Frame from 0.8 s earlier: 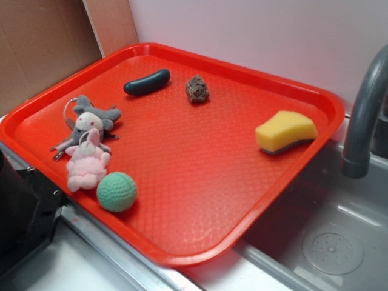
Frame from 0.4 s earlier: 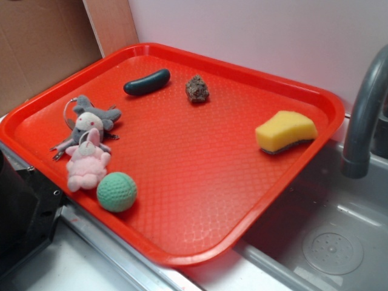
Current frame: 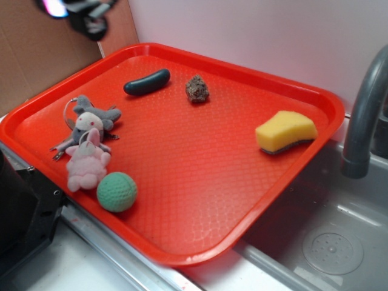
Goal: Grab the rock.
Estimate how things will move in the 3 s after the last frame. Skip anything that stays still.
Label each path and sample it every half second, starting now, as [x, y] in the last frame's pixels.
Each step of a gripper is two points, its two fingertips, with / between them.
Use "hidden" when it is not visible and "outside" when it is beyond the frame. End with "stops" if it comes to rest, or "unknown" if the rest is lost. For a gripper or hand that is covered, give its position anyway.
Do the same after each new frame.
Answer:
robot's right gripper: [61, 19]/[92, 34] [123, 35]/[149, 57] [139, 48]/[162, 70] [180, 82]/[199, 104] [188, 85]/[204, 101] [141, 46]/[159, 59] [98, 21]/[124, 33]

